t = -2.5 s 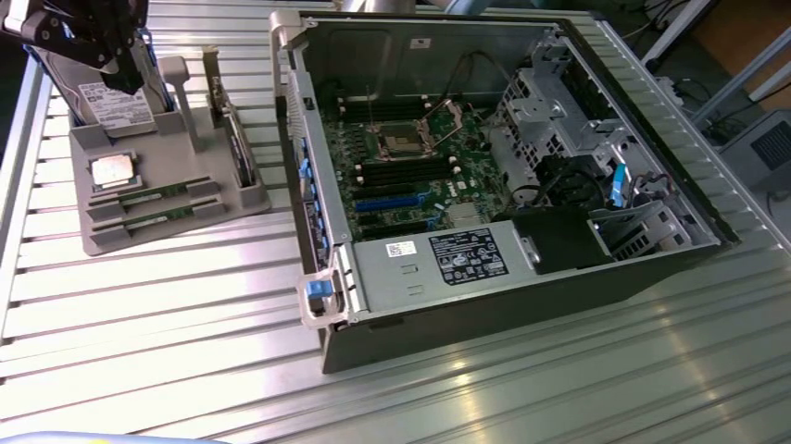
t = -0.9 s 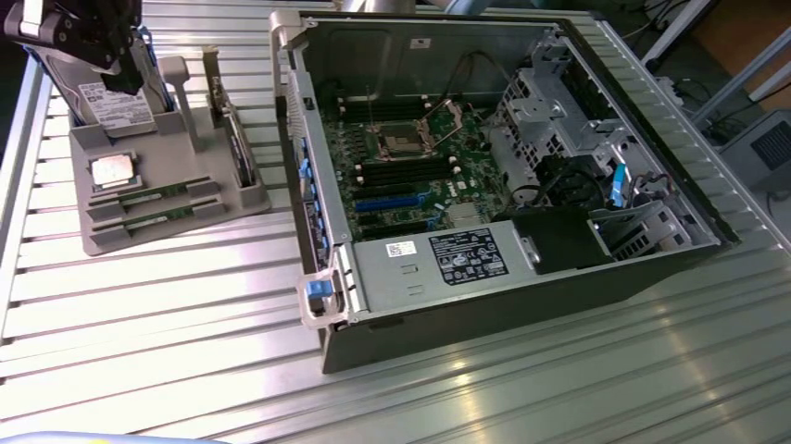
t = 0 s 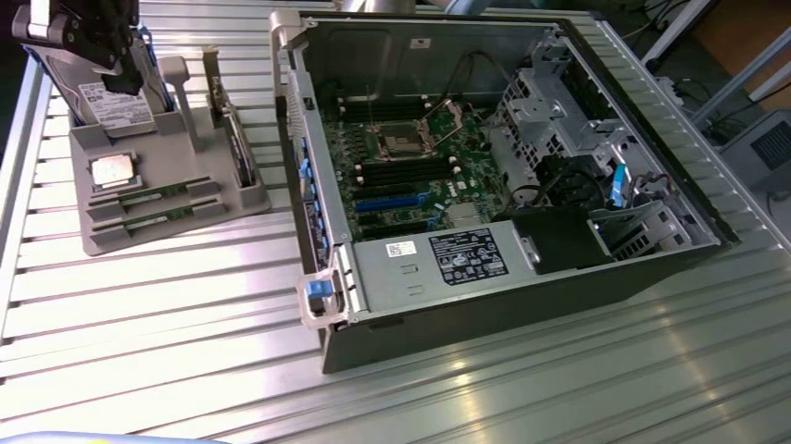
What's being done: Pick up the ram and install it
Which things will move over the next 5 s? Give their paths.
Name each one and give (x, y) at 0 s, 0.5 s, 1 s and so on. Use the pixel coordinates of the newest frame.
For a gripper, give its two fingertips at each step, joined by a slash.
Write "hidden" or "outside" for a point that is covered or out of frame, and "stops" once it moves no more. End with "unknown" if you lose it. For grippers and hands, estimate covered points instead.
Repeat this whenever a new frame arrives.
gripper: (128, 85)/(128, 86) (128, 86)/(128, 86) (128, 86)/(128, 86) (128, 86)/(128, 86) (130, 81)/(126, 92) (131, 78)/(125, 95) (132, 80)/(126, 97) (133, 84)/(127, 100) (134, 87)/(129, 103) stops

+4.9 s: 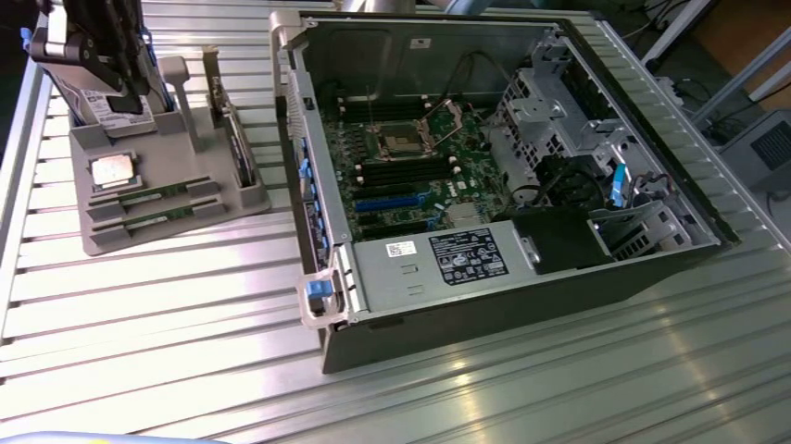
gripper: (136, 91)/(130, 107) (137, 93)/(131, 109) (138, 95)/(132, 111) (139, 98)/(133, 114) (140, 100)/(134, 116) (141, 103)/(136, 119) (142, 106)/(137, 122) (143, 108)/(138, 124) (144, 110)/(139, 126) stops

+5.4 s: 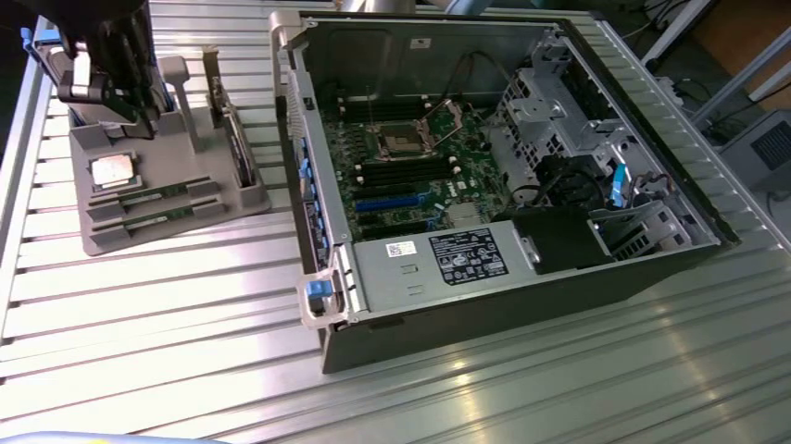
gripper: (147, 117)/(142, 133) (148, 119)/(143, 135) (149, 121)/(143, 136) (150, 124)/(145, 140) (151, 126)/(146, 142) (152, 128)/(147, 144) (153, 131)/(148, 146) (154, 133)/(149, 149) (154, 135)/(150, 151) stops

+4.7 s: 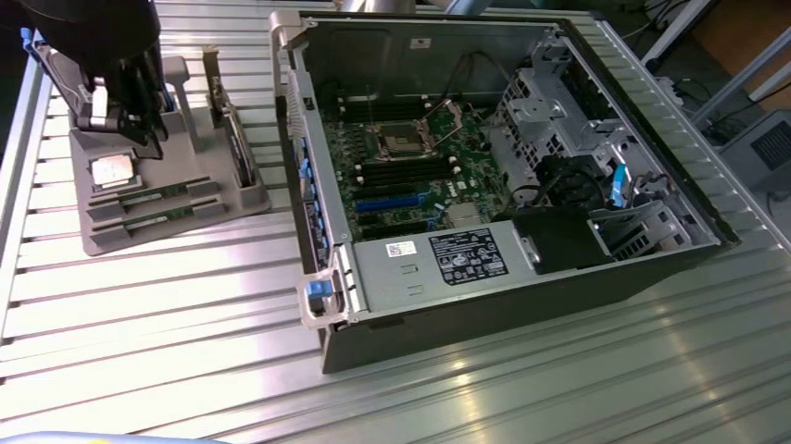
gripper: (156, 138)/(151, 154) (157, 141)/(152, 156) (158, 143)/(153, 159) (159, 146)/(154, 161) (159, 148)/(155, 163) (160, 150)/(156, 165) (161, 152)/(157, 167) (162, 153)/(157, 169) stops

